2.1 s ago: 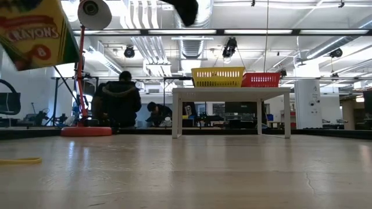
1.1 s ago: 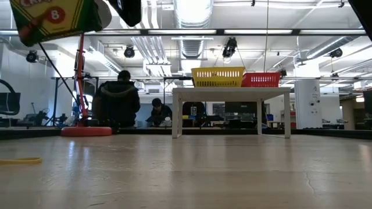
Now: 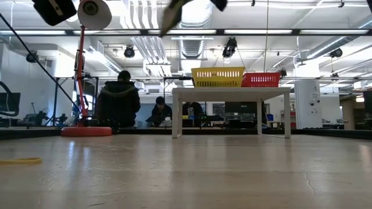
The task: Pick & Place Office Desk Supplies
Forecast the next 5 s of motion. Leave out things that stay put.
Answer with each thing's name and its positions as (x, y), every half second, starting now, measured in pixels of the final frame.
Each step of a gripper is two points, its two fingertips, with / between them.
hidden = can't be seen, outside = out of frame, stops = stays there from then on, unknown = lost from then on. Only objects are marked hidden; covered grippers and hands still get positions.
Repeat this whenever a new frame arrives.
yellow and green crayon box: (172, 13) (208, 46) (211, 56) (213, 67) (214, 70) (216, 76) (216, 78) stops
robot's right gripper: (168, 4)/(170, 6) (210, 39)/(212, 40) (218, 57)/(220, 58) (214, 64)/(217, 66) (208, 63)/(218, 67) (213, 50)/(226, 54) (197, 57)/(204, 61) (213, 71)/(213, 71) (214, 67)/(214, 67) (203, 8)/(203, 8) (282, 20)/(282, 20)

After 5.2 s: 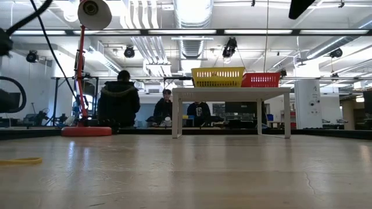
tan rubber band: hidden hidden (41, 19) (151, 26) hidden (235, 10) (237, 10) (238, 13) (239, 16) (247, 17) (270, 11)
robot's left gripper: outside outside (41, 14)/(41, 14) (187, 27)/(187, 27) outside outside (231, 8)/(231, 8) (232, 4)/(232, 4) (232, 10)/(232, 10) (231, 11)/(231, 10) (199, 27)/(202, 12)
robot's right gripper: (293, 19)/(293, 19) (294, 8)/(294, 8) (288, 34)/(288, 34) outside/(277, 9) outside outside outside/(243, 11) outside/(239, 14) (238, 3)/(231, 15) (242, 16)/(240, 23) (284, 13)/(284, 13)

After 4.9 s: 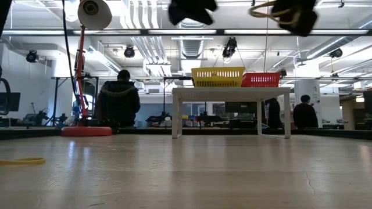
tan rubber band: (272, 13) (263, 6) hidden hidden hidden hidden hidden hidden hidden hidden hidden
yellow rubber band: (21, 161) (21, 161) (21, 161) (21, 161) (21, 161) (21, 161) (22, 158) (22, 153) (25, 143) (97, 84) (201, 35)
robot's left gripper: (213, 23)/(216, 10) (162, 57)/(165, 47) (131, 36)/(135, 17) (110, 47)/(113, 30) (99, 63)/(103, 48) (35, 72)/(12, 53) outside outside outside (103, 14)/(103, 14) (204, 16)/(204, 16)
robot's right gripper: (268, 16)/(268, 16) (266, 6)/(266, 6) (226, 54)/(226, 54) (206, 77)/(207, 77) (213, 48)/(217, 51) outside outside/(303, 5) outside outside outside outside

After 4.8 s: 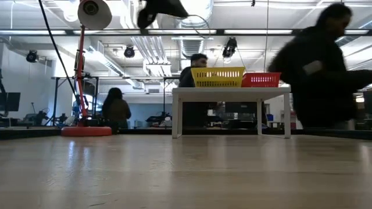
yellow rubber band: (195, 26) (212, 49) (216, 61) (219, 69) hidden hidden hidden hidden hidden hidden hidden
robot's left gripper: (185, 15)/(185, 14) (215, 35)/(215, 35) (217, 53)/(217, 53) (213, 64)/(214, 64) (203, 50)/(207, 46) outside outside outside outside outside (87, 6)/(85, 4)
robot's right gripper: outside outside outside outside outside outside (336, 15)/(336, 15) (327, 35)/(327, 35) (299, 56)/(299, 56) stops

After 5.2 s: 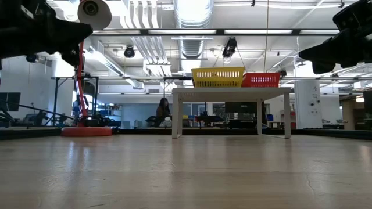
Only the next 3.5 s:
robot's left gripper: (92, 28)/(90, 26) (92, 49)/(90, 47) stops

